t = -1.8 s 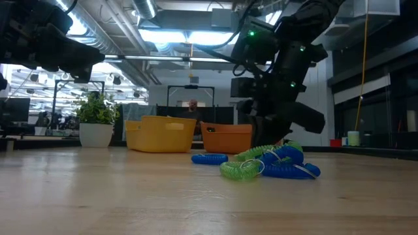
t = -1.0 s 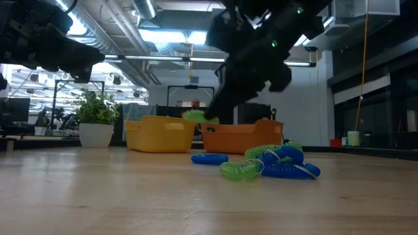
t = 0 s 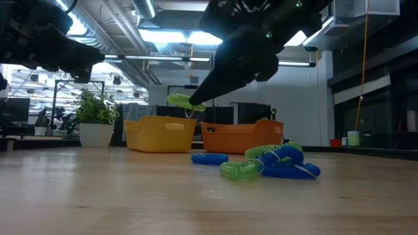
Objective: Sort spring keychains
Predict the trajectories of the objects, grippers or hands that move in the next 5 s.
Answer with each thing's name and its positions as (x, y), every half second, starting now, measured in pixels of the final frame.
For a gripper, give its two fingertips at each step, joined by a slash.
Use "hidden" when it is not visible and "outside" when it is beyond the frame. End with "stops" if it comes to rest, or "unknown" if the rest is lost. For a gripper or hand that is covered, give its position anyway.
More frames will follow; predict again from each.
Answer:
green spring keychain: (186, 104) (188, 108) (197, 111) (225, 111) (243, 114) (247, 120) hidden hidden hidden hidden hidden
robot's right gripper: (192, 102)/(192, 102) (193, 108)/(193, 108) (200, 111)/(200, 110) (228, 109)/(228, 109) (247, 115)/(247, 114) (244, 116)/(246, 115) (237, 113)/(241, 110) (226, 107)/(229, 107) (223, 101)/(224, 102) (229, 96)/(227, 98) (230, 94)/(227, 96)

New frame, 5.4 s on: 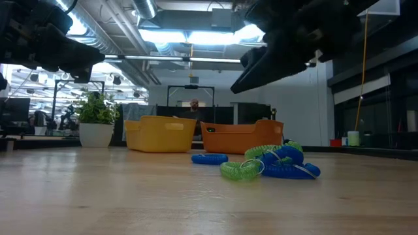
robot's right gripper: (241, 86)/(233, 90) (284, 95)/(266, 96) (294, 98)/(277, 100) (244, 77)/(235, 78) (228, 80)/(224, 83) (219, 122)/(216, 121) (215, 132)/(216, 132) (212, 142)/(213, 141) (209, 159)/(212, 157) (220, 165)/(222, 163) (222, 164)/(222, 164)

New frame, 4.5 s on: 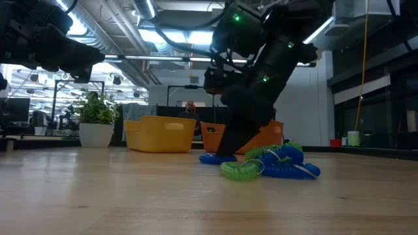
blue spring keychain: (217, 159) (212, 156) (197, 129) (177, 89) (171, 82) (165, 75) (167, 103) hidden hidden hidden hidden
robot's right gripper: (220, 165)/(222, 163) (222, 164)/(222, 164) (204, 136)/(204, 136) (169, 73)/(169, 73) (163, 60)/(163, 60) (164, 70)/(165, 70) (169, 112)/(170, 112) (168, 112)/(172, 113) (176, 82)/(178, 86) (201, 69)/(201, 76) (225, 67)/(223, 71)

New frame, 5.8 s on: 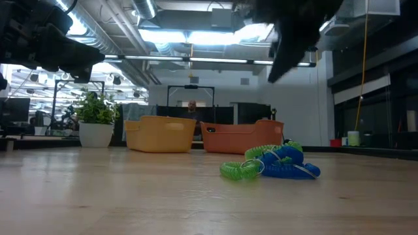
blue spring keychain: (273, 159) (273, 159) (273, 159) (274, 159) (275, 159) (277, 159) (272, 157) (253, 132) (251, 104) (256, 71) (217, 41)
robot's right gripper: (271, 78)/(269, 83) (261, 109)/(265, 113) (264, 144)/(268, 146) (268, 161)/(272, 162) (284, 169)/(285, 167) (282, 168)/(283, 167) (276, 162)/(276, 162) (253, 134)/(253, 134) (250, 108)/(249, 108) (266, 74)/(266, 74) (215, 41)/(215, 41)

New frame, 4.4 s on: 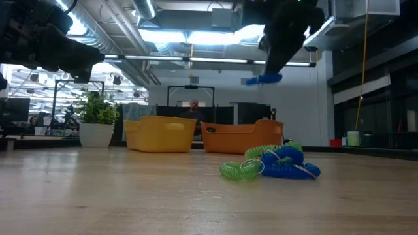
blue spring keychain: (264, 80) (223, 37) (192, 58) (175, 79) (165, 96) (161, 102) hidden hidden hidden hidden hidden
robot's right gripper: (265, 83)/(265, 84) (226, 44)/(226, 45) (181, 56)/(181, 56) (179, 85)/(180, 85) (168, 98)/(168, 98) (165, 101)/(167, 101) (169, 92)/(174, 93) (197, 70)/(198, 75) (245, 110)/(242, 114) (271, 115)/(269, 117) (272, 124)/(266, 126)

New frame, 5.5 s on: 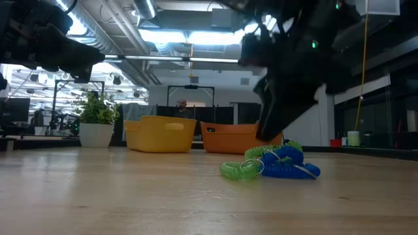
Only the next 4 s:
green spring keychain: (266, 153) (270, 154) (275, 154) (270, 154) (268, 155) (267, 149) (254, 112) (233, 83) (230, 88)
robot's right gripper: (264, 140)/(258, 138) (274, 157)/(267, 155) (268, 169)/(263, 166) (259, 166)/(258, 165) (255, 165)/(255, 164) (255, 153)/(254, 153) (241, 114)/(241, 114) (221, 75)/(220, 75) (226, 92)/(226, 92)

